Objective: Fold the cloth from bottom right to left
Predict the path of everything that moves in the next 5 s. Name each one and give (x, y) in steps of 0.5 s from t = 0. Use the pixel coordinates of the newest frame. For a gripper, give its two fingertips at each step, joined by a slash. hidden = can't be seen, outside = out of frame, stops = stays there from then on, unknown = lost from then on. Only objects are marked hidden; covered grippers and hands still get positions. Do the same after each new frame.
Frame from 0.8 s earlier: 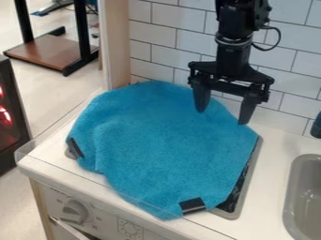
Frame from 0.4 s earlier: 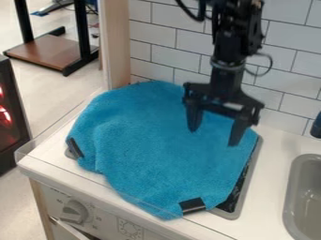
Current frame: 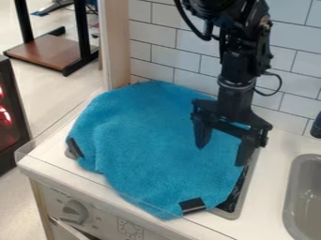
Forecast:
blue cloth: (161, 144) (161, 144) (161, 145) (161, 149) (161, 150) (157, 144) (153, 135) (152, 133) stops
black robot gripper: (200, 148)/(240, 166) (203, 175)/(238, 198) (200, 189)/(229, 211) (209, 198)/(227, 212) (211, 201)/(222, 209) (215, 173)/(222, 177) (210, 128)/(218, 130) (194, 115)/(202, 117) (180, 120)/(187, 123) (166, 121)/(182, 128) (152, 114)/(180, 124)

